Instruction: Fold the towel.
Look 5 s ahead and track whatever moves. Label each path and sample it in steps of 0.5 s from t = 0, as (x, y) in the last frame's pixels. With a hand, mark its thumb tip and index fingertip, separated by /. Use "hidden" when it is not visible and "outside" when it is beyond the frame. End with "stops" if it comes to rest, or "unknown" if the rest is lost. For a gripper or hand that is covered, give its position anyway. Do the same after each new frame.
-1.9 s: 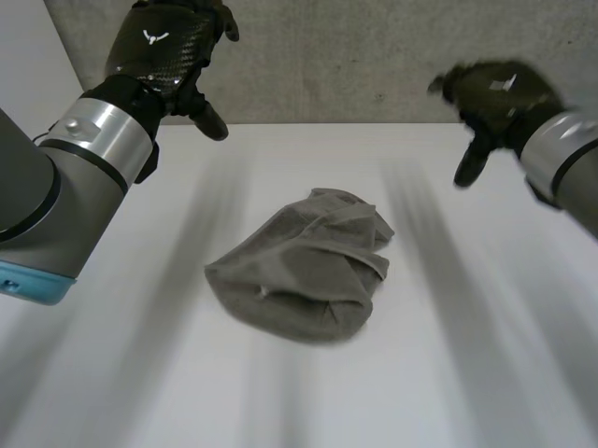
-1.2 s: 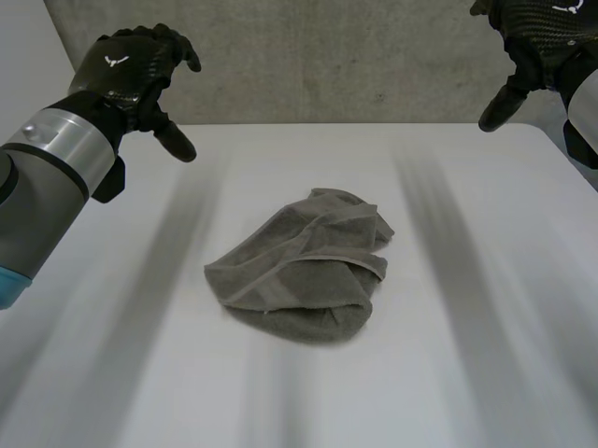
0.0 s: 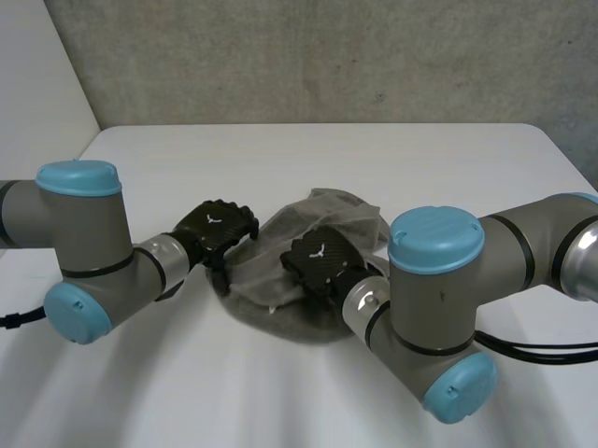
gray towel: (306, 266) (353, 265) (349, 267) (353, 247) (373, 238) (385, 273) (385, 279) (385, 279) (392, 275) (388, 227) (384, 179)
left five-fingered robot hand: (224, 291)/(254, 236) (230, 289)/(263, 233) (241, 301)/(273, 251) (245, 309)/(278, 262) (247, 316)/(279, 272) (252, 319)/(281, 278) (245, 301)/(277, 252) (238, 287)/(270, 233) (245, 294)/(278, 240) (253, 187)/(276, 148) (261, 79)/(275, 56)
right five-fingered robot hand: (313, 299)/(285, 266) (479, 290)/(440, 222) (405, 262)/(377, 216) (400, 214)/(383, 181) (480, 201)/(464, 146) (450, 249)/(420, 168) (349, 271)/(311, 210) (349, 267)/(324, 239) (409, 245)/(390, 229) (434, 177)/(416, 158) (459, 109)/(441, 88)

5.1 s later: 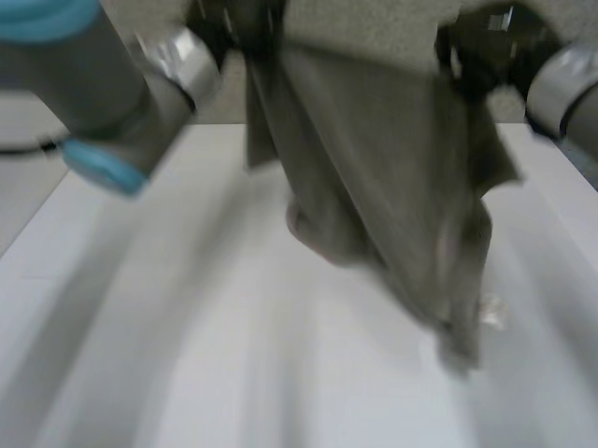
gray towel: (383, 170) (324, 205) (264, 241) (271, 249) (275, 254) (268, 248) (264, 243) (263, 245) (262, 247) (262, 246) (274, 232)
left five-fingered robot hand: (263, 58)/(275, 37) (233, 171)/(243, 149) (204, 285)/(211, 261) (197, 285)/(206, 258) (192, 285)/(203, 258) (181, 314)/(199, 276) (157, 319)/(170, 285) (144, 311)/(153, 274) (136, 325)/(149, 283) (131, 325)/(144, 296) (120, 264)/(131, 244)
right five-fingered robot hand: (464, 95)/(447, 74) (431, 194)/(413, 175) (398, 293)/(378, 275) (408, 329)/(376, 276) (406, 343)/(377, 299) (408, 300)/(388, 273) (425, 264)/(410, 239) (433, 261)/(418, 238) (432, 265)/(417, 242) (431, 268)/(417, 245) (451, 228)/(436, 206)

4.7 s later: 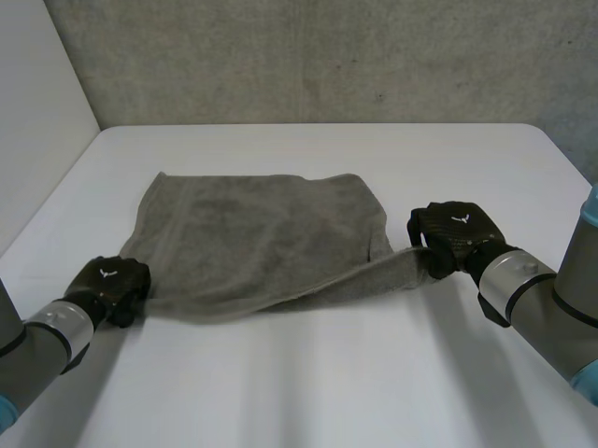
gray towel: (263, 245) (282, 224) (302, 202) (302, 71) (294, 170) (299, 215) (309, 227) (311, 233) (309, 233) (312, 234) (342, 236)
left five-fingered robot hand: (131, 319)/(143, 299) (113, 227)/(122, 208) (95, 135)/(102, 118) outside (162, 225)/(171, 206) (157, 214)/(168, 197) (152, 200)/(163, 185) (152, 206)/(165, 182) (155, 225)/(170, 186) (158, 240)/(173, 189) (160, 243)/(172, 189)
right five-fingered robot hand: (431, 269)/(417, 246) (464, 201)/(448, 179) (498, 133)/(480, 112) outside (420, 244)/(400, 218) (438, 226)/(419, 203) (459, 205)/(442, 185) (468, 214)/(448, 184) (467, 245)/(443, 196) (476, 264)/(450, 203) (524, 234)/(504, 190)

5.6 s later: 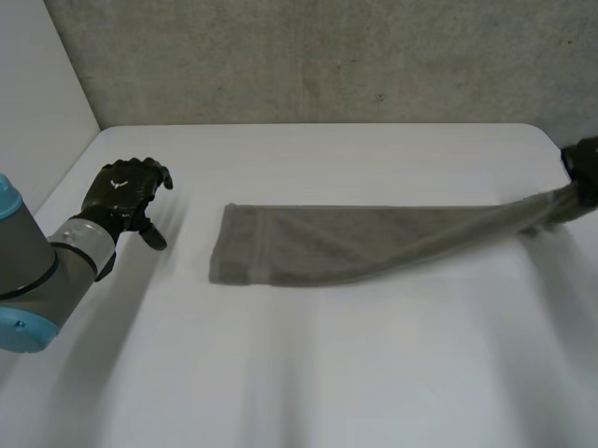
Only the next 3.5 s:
gray towel: (378, 239) (335, 242) (309, 244) (326, 247) (336, 249) (317, 248) (319, 253) (320, 255)
left five-fingered robot hand: (162, 246)/(170, 188) (163, 248)/(172, 189) (174, 253)/(184, 194) (189, 254)/(203, 193) (188, 234)/(201, 168) (211, 225)/(225, 158) (279, 251)/(296, 187) (315, 252)/(334, 190)
right five-fingered robot hand: (581, 199)/(569, 175) (392, 231)/(370, 194) (323, 269)/(296, 227) (410, 282)/(388, 249) (379, 260)/(358, 233) (301, 268)/(276, 227) (344, 280)/(320, 215) (383, 280)/(363, 208)

